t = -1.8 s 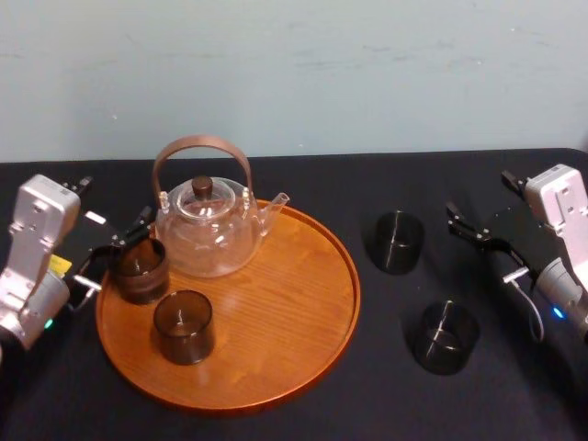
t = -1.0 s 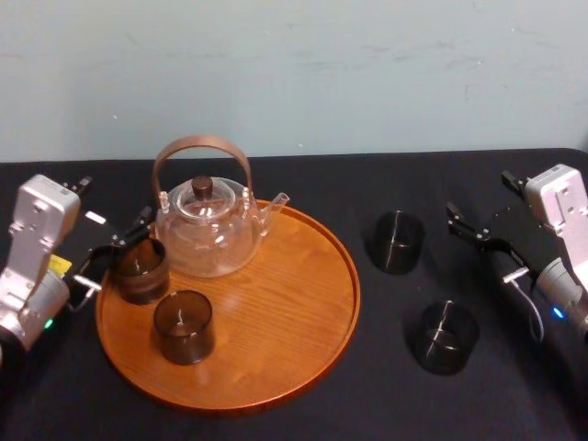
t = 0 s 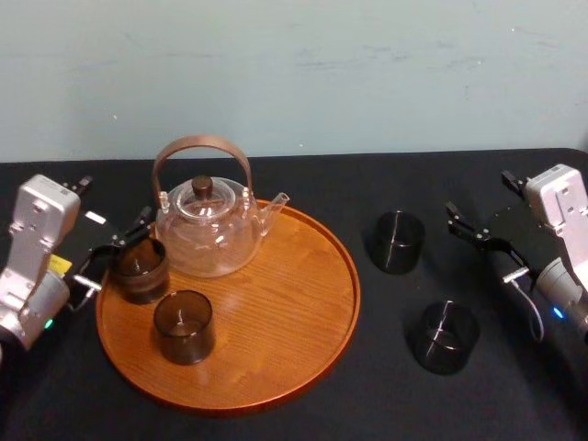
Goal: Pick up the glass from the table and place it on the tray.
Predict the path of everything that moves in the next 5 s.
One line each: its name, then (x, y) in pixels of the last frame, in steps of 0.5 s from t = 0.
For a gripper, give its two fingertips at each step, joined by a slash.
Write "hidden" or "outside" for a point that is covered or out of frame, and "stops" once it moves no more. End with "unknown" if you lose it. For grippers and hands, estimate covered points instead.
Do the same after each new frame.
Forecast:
robot's right gripper: (452, 202)/(504, 175) (452, 202)/(504, 175) (452, 208)/(502, 182) (470, 229)/(520, 200) (486, 283)/(529, 244) (491, 333)/(523, 284) (485, 354)/(513, 304) (465, 364)/(491, 314) (456, 359)/(482, 313) (439, 357)/(464, 312) (428, 349)/(453, 304)

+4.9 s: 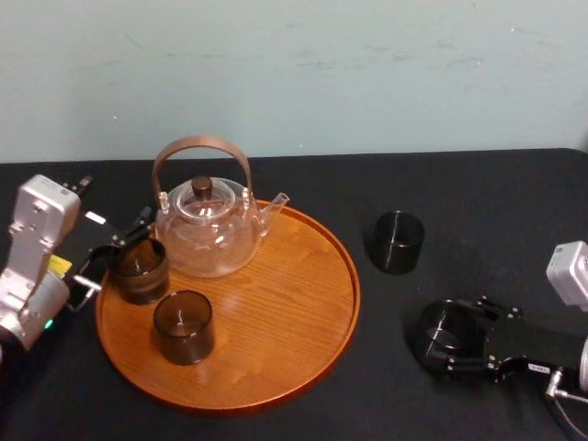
smoky glass cup: (446, 337) (446, 336) (446, 336) (447, 334) (446, 317) (424, 284) (377, 270) (329, 278) (296, 294) (285, 312) (282, 320)
robot's right gripper: (431, 350)/(456, 306) (422, 348)/(446, 303) (423, 345)/(445, 304) (423, 345)/(445, 304) (425, 329)/(447, 288) (401, 291)/(423, 248) (353, 278)/(374, 234) (302, 290)/(321, 244) (270, 309)/(287, 261) (262, 331)/(278, 283) (262, 340)/(278, 294)

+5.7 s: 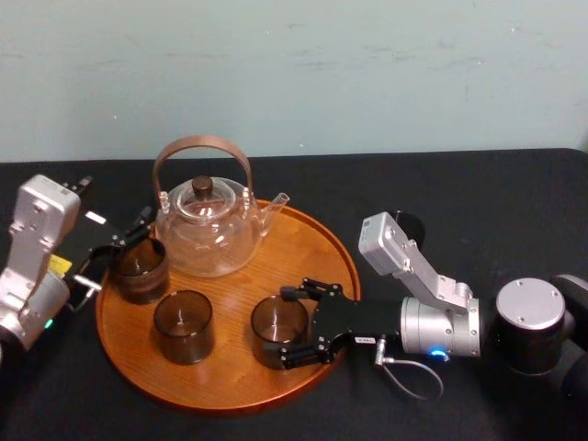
robot's right gripper: (263, 343)/(280, 293) (263, 343)/(280, 293) (282, 343)/(299, 293) (321, 352)/(335, 298) (363, 324)/(382, 273) (407, 288)/(437, 250) (426, 277)/(460, 247) (430, 264)/(466, 239) (417, 254)/(453, 229) (398, 254)/(433, 227) (380, 249)/(415, 222)

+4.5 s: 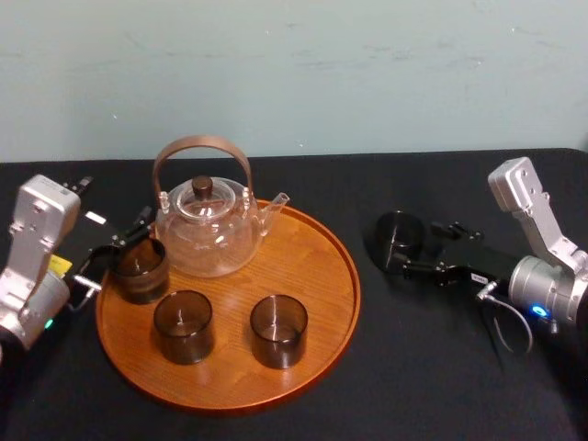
smoky glass cup: (398, 243) (395, 242) (392, 241) (393, 241) (393, 240) (390, 217) (372, 201) (321, 217) (301, 242) (300, 256) (301, 261)
robot's right gripper: (397, 254)/(432, 227) (379, 248)/(414, 222) (373, 243)/(409, 218) (375, 243)/(407, 219) (376, 242)/(408, 219) (384, 213)/(417, 187) (355, 204)/(385, 173) (299, 223)/(327, 189) (282, 249)/(308, 215) (281, 262)/(307, 229) (283, 268)/(309, 236)

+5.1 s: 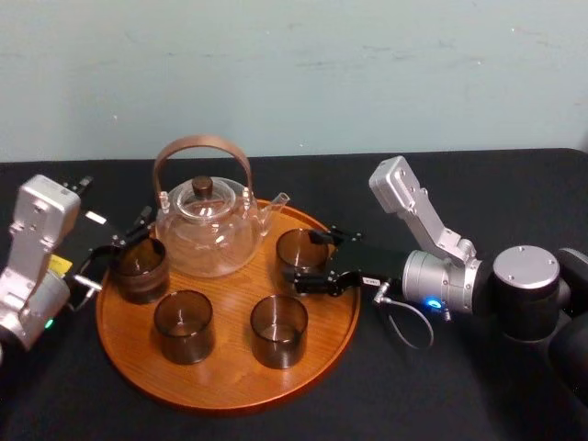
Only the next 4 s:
robot's right gripper: (283, 268)/(309, 236) (283, 270)/(311, 234) (282, 270)/(311, 234) (314, 267)/(341, 229) (383, 226)/(418, 192) (432, 210)/(477, 186) (437, 217)/(483, 197) stops

